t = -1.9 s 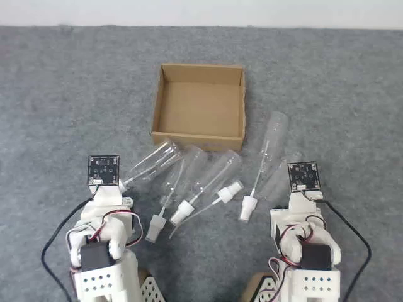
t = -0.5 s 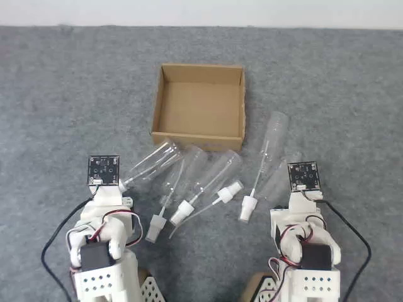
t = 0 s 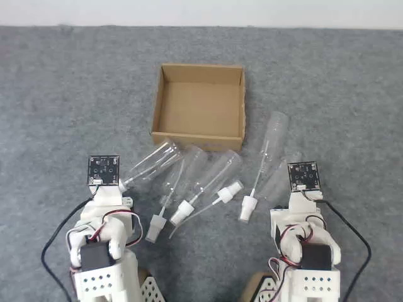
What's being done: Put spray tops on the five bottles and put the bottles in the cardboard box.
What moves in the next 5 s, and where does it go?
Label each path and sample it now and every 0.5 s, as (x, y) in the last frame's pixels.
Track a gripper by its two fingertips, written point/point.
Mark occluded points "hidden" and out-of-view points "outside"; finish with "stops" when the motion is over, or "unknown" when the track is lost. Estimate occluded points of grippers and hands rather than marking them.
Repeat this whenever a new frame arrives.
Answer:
right gripper: (288, 208)/(293, 208) (288, 208)/(293, 208) (287, 197)/(295, 196) (286, 186)/(296, 185) (285, 182)/(299, 181) (283, 179)/(303, 179) (281, 174)/(304, 176) (277, 168)/(301, 174) (275, 167)/(300, 176) stops

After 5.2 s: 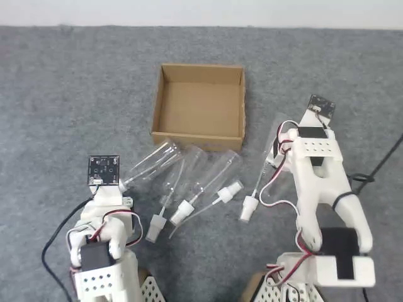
clear plastic bottle: (285, 178) (289, 178) (292, 177) (294, 177) (296, 177) (298, 176) (292, 181) (284, 186) (282, 182) (280, 169) (262, 161)
clear plastic bottle: (275, 141) (279, 142) (281, 142) (283, 143) (286, 144) (288, 145) (290, 146) (291, 147) stops
white spray top with tube: (256, 188) (258, 189) (259, 189) (260, 189) (261, 190) (262, 190) (262, 190) stops
right gripper: (275, 168)/(302, 178) (278, 168)/(304, 180) (281, 167)/(307, 180) (284, 167)/(309, 178) (286, 166)/(312, 175) (287, 165)/(314, 173) (280, 171)/(307, 174) (269, 178)/(298, 177) (266, 176)/(296, 172) (262, 166)/(294, 161) (245, 161)/(277, 153)

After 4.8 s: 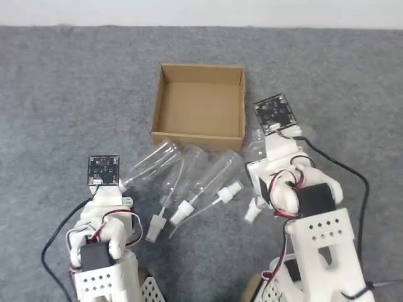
clear plastic bottle: (265, 165) (258, 156) (259, 156) (272, 152) (282, 149) (290, 147) (296, 145) (296, 145) (296, 145) (302, 145) (302, 145)
left gripper: (116, 204)/(121, 204) (116, 204)/(121, 204) (116, 204)/(121, 204) (111, 187)/(117, 187) (113, 176)/(123, 177) (117, 166)/(131, 168) (123, 160)/(142, 165) (140, 179)/(162, 188) (142, 182)/(164, 193) (166, 205)/(184, 220) (170, 206)/(186, 219)
right gripper: (247, 165)/(279, 157) (242, 155)/(273, 147) (243, 155)/(276, 148) (257, 149)/(289, 143) (265, 145)/(299, 141) (273, 142)/(307, 139) (279, 139)/(314, 137) (279, 139)/(314, 137) (279, 139)/(314, 137) (285, 138)/(320, 138) (285, 138)/(320, 138)

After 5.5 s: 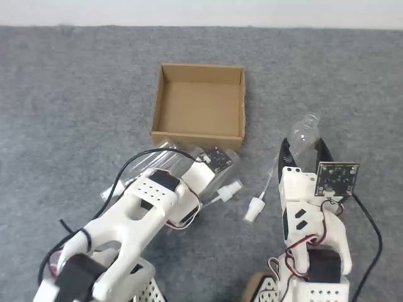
clear plastic bottle: (216, 175) (215, 177) (213, 178) (213, 179) (213, 179) (212, 183) stops
white spray top with tube: (194, 197) (182, 198) (170, 199) (155, 203) (139, 209) (118, 212) (104, 213) (94, 204) (77, 192) (54, 186) hidden
left gripper: (174, 206)/(187, 218) (162, 206)/(173, 216) (151, 206)/(158, 215) (134, 211)/(141, 220) (115, 218)/(122, 226) (97, 224)/(106, 232) (88, 226)/(98, 233) (84, 220)/(96, 224) (74, 210)/(86, 209) (63, 203)/(73, 196) (66, 197)/(73, 189)

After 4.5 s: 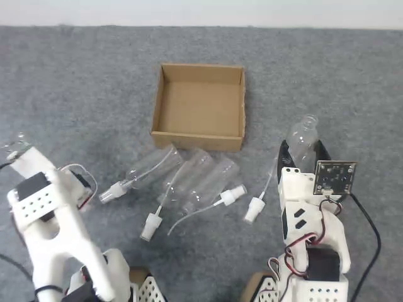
white spray top with tube: (54, 186) hidden hidden hidden hidden hidden (68, 180) stops
left gripper: (63, 203)/(73, 196) (66, 197)/(73, 189) (70, 193)/(76, 183) (71, 192)/(78, 180) (67, 193)/(76, 180) (62, 194)/(73, 180) (58, 193)/(73, 182) (56, 189)/(77, 186) (55, 182)/(78, 187) (54, 173)/(76, 185) (54, 168)/(72, 186)

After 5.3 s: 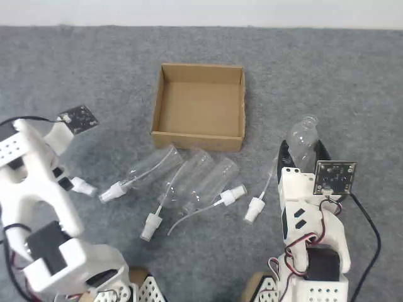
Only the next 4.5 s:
white spray top with tube: (68, 180) (68, 180) (68, 181) (66, 186) (63, 189) (62, 192) (63, 196) (62, 197) (60, 195) (50, 192)
left gripper: (57, 169)/(71, 188) (63, 169)/(71, 189) (74, 176)/(81, 197) (82, 179)/(87, 197) (84, 182)/(88, 196) (83, 183)/(87, 195) (81, 182)/(88, 193) (78, 180)/(85, 189) (72, 175)/(80, 184) (64, 170)/(73, 178)

